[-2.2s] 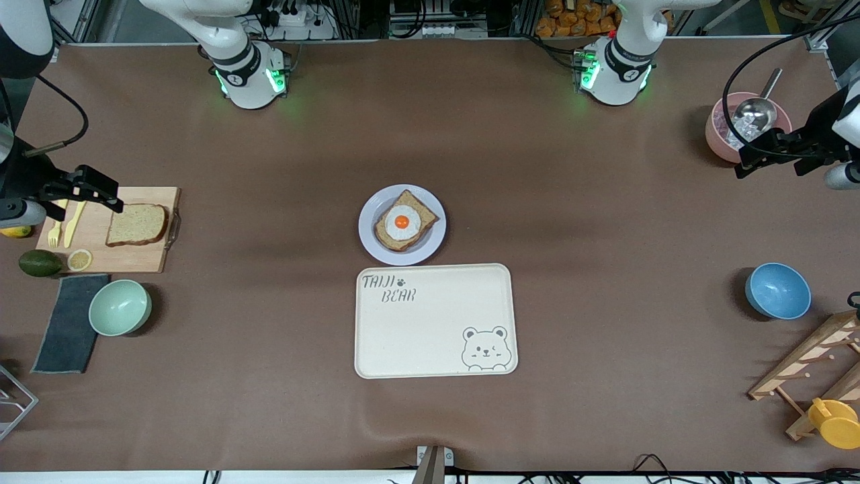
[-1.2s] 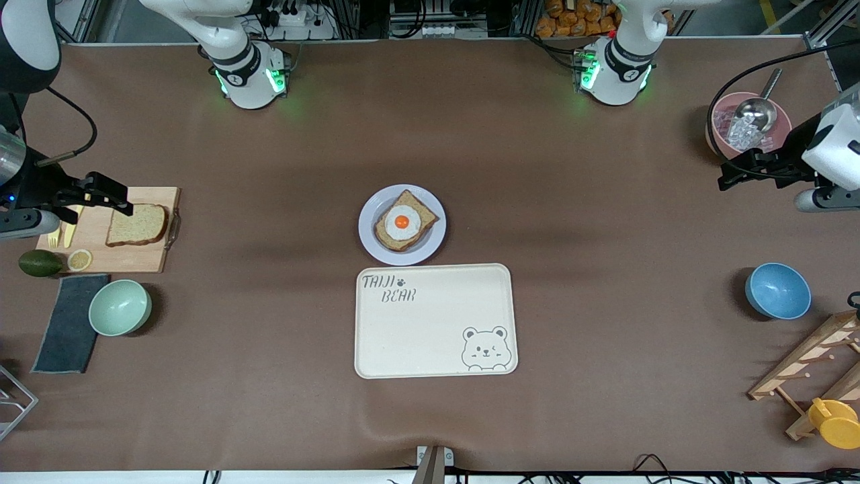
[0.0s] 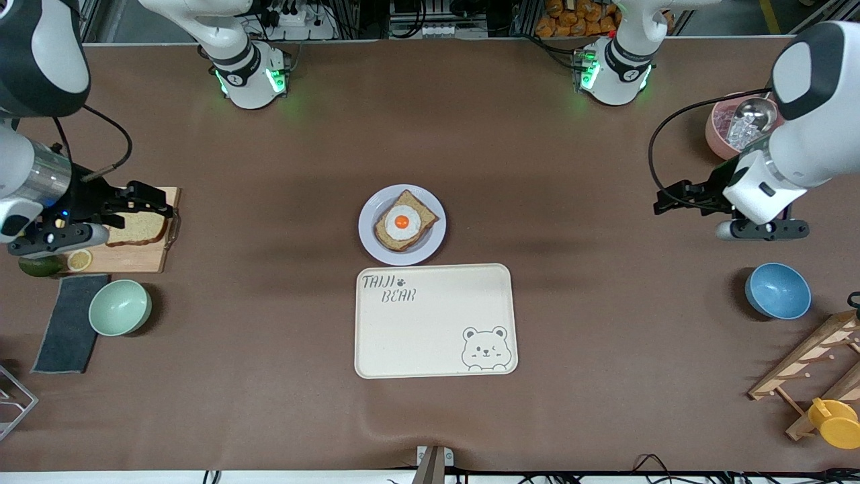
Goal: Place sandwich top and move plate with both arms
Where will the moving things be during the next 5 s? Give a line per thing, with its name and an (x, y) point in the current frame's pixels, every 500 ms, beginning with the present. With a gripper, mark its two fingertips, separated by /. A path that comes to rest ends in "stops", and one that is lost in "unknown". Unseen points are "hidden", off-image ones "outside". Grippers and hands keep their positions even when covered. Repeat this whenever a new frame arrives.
robot's left gripper: (655, 211)/(698, 212) (618, 218)/(656, 221) (602, 225)/(640, 228) (592, 225)/(630, 228) (588, 225)/(624, 228) (586, 227)/(619, 228) (588, 229)/(619, 229) (609, 234)/(638, 231) (607, 234)/(635, 232) (605, 234)/(631, 232) (599, 235)/(624, 233)
robot's right gripper: (128, 223)/(171, 213) (154, 230)/(193, 220) (116, 242)/(160, 236) (91, 244)/(130, 241) (67, 237)/(100, 233) (78, 241)/(104, 235) (79, 234)/(102, 229) (97, 230)/(116, 226) (108, 230)/(122, 228) stops

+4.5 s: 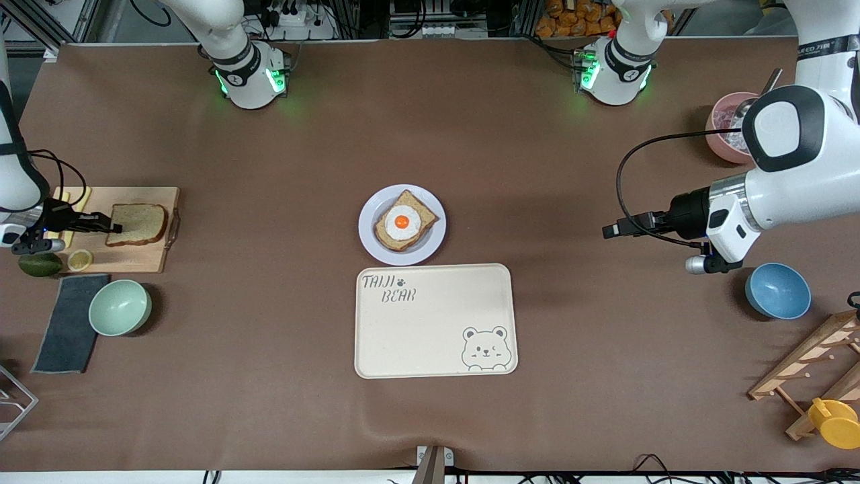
plain bread slice: (137, 225) (138, 226) (148, 232) (167, 241) (227, 249) (287, 239) (328, 230) (358, 227) (381, 225) (402, 223) (405, 222)
robot's left gripper: (605, 234)/(631, 232) (599, 236)/(623, 233) (590, 235)/(611, 232) (560, 235)/(581, 232) (550, 236)/(571, 233) (553, 239)/(573, 235) (556, 240)/(574, 236) (538, 229)/(553, 229) (503, 220)/(518, 220) (480, 213)/(495, 215) (481, 212)/(494, 213)
robot's right gripper: (114, 230)/(119, 229) (115, 231)/(119, 230) (112, 237)/(114, 237) (141, 247)/(143, 246) (207, 257)/(209, 256) (263, 250)/(265, 249) (302, 237)/(304, 236) (341, 232)/(344, 231) (368, 228)/(371, 227) (379, 228)/(381, 227) (383, 226)/(385, 225)

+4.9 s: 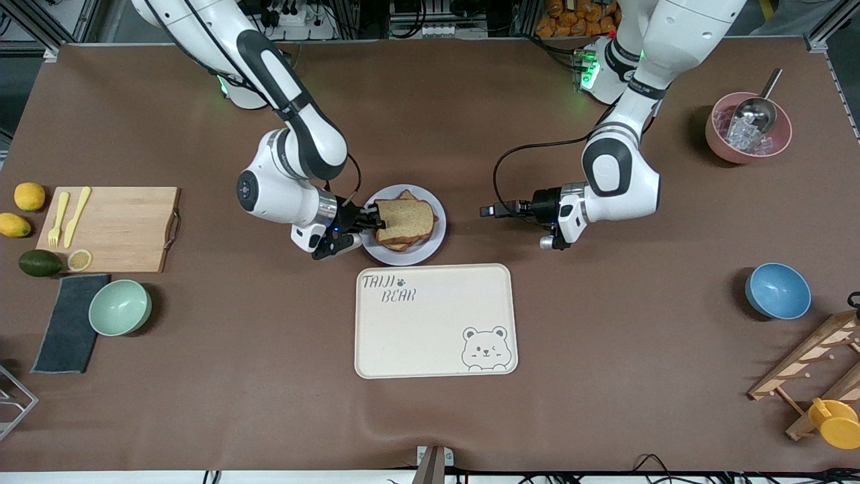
plain bread slice: (404, 222) (406, 221) (406, 221) (406, 222) (406, 222) (406, 222) (406, 222) (406, 222) (406, 222) (404, 249) (402, 258)
robot's left gripper: (481, 213)/(495, 214) (477, 213)/(488, 214) (471, 212)/(480, 213) (467, 214)/(474, 215) (455, 212)/(461, 214) (449, 217)/(454, 218) (443, 220)/(447, 221) (440, 222)/(444, 223) stops
robot's right gripper: (381, 226)/(383, 225) (379, 228)/(387, 225) (366, 231)/(389, 221) (342, 238)/(366, 226) (283, 255)/(312, 241) (241, 264)/(274, 251) (182, 263)/(219, 251) (75, 244)/(119, 231) (33, 199)/(83, 188) (23, 189)/(77, 181) (11, 191)/(69, 185)

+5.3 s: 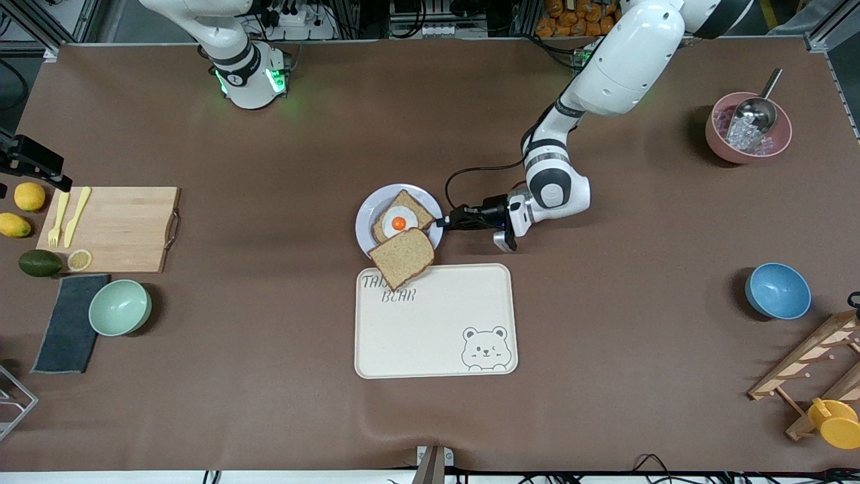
plain bread slice: (402, 258) (402, 266) (402, 274) (404, 283) (411, 301) (423, 318) (436, 336) (449, 352) stops
round white plate: (399, 225) (400, 233) (400, 241) (402, 249) (406, 265) (417, 282) (429, 300) (441, 317) stops
bread slice with fried egg: (402, 222) (402, 229) (402, 236) (404, 244) (409, 258) (420, 276) (432, 294) (443, 312) stops
robot's left gripper: (437, 223)/(438, 224) (436, 228)/(437, 229) (439, 236)/(439, 237) (442, 242)/(442, 243) (449, 257)/(450, 258) (462, 276)/(462, 277) (478, 300)/(478, 301) (483, 307)/(483, 308) (487, 309)/(488, 309) (482, 304)/(482, 305) (481, 304)/(482, 305)
robot's right gripper: (8, 193)/(68, 187) (11, 193)/(71, 187) (11, 193)/(71, 187) (14, 194)/(74, 187) (21, 194)/(81, 186) (21, 194)/(81, 187) (21, 194)/(80, 187) (21, 194)/(80, 187) (24, 196)/(83, 189) (27, 199)/(85, 191) (31, 201)/(88, 194)

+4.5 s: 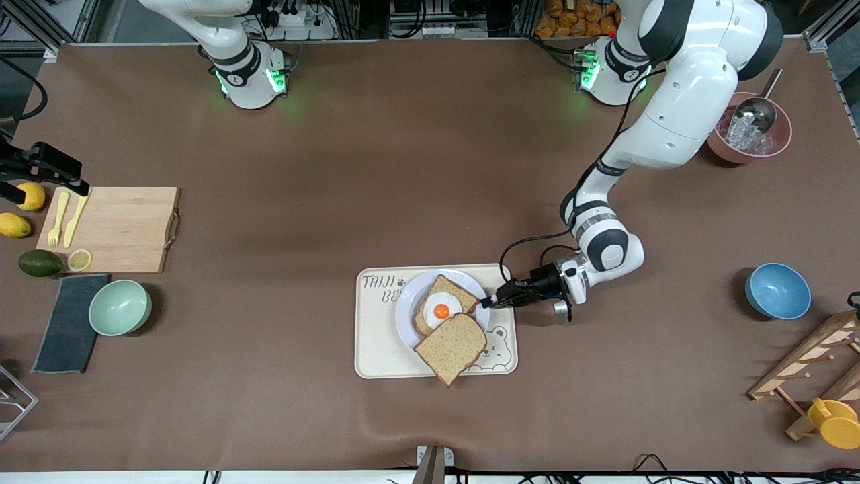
robot's left gripper: (482, 305)/(483, 305) (481, 304)/(482, 305) (480, 302)/(483, 307) (484, 296)/(489, 302) (495, 289)/(504, 294) (539, 283)/(560, 287) (591, 274)/(623, 278) (676, 238)/(724, 241) (735, 195)/(789, 193) (734, 176)/(789, 175) (735, 159)/(792, 157)

